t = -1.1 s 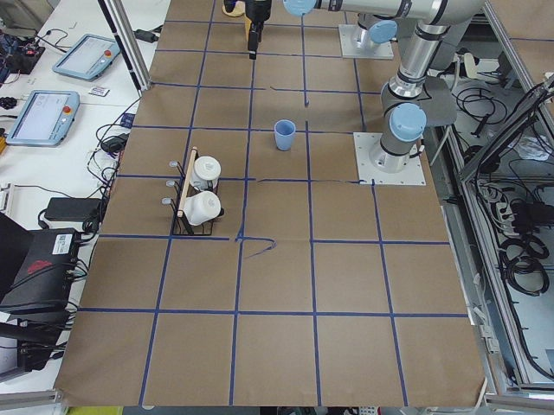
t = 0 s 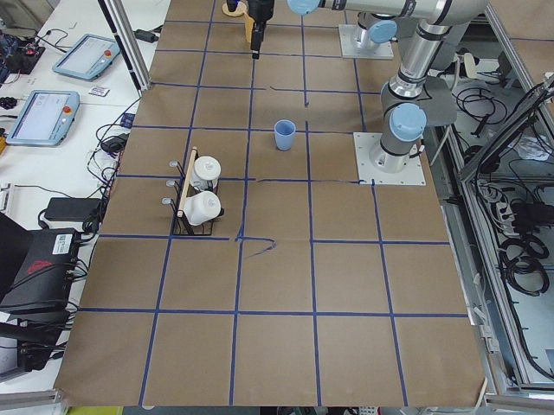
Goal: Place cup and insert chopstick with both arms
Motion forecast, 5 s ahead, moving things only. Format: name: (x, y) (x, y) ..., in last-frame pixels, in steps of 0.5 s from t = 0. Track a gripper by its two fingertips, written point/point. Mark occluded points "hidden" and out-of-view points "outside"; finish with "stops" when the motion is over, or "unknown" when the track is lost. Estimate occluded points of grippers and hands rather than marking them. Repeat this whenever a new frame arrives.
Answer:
light blue cup: (285, 135) (285, 135) (285, 135) (285, 135) (277, 129) (265, 120) (237, 87) (243, 84) (248, 80) stops
robot's left gripper: (256, 60)/(260, 43) (264, 73)/(266, 57) (278, 115)/(278, 98) (288, 132)/(289, 116) (287, 128)/(287, 125) (266, 110)/(265, 109) (241, 81)/(241, 80) (230, 67)/(230, 67) (252, 70)/(253, 69) (248, 72)/(249, 65) (240, 59)/(241, 44)
robot's right gripper: outside outside outside outside outside outside (236, 3)/outside (242, 11)/outside (243, 10)/outside (242, 13)/(240, 4) (243, 13)/(242, 7)

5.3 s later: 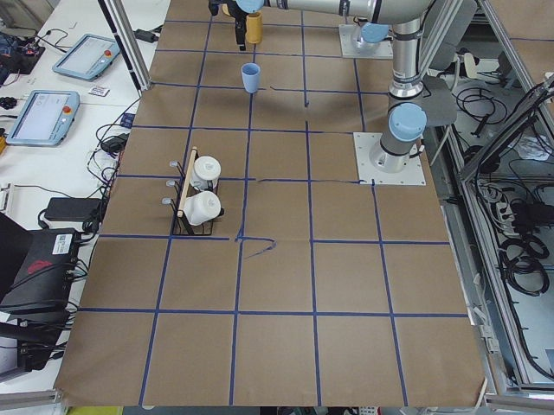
pink chopstick: hidden hidden hidden (241, 22) (246, 37) (251, 50) (252, 57) (253, 64) (255, 72) stops
robot's left gripper: (244, 51)/(244, 34) (253, 55)/(255, 37) (263, 63)/(265, 46) stops
robot's right gripper: (242, 10)/(242, 9) outside outside outside (246, 21)/(246, 20) (251, 34)/(251, 33) (254, 42)/(254, 40) (248, 44)/(246, 38) (238, 10)/(236, 1) outside outside

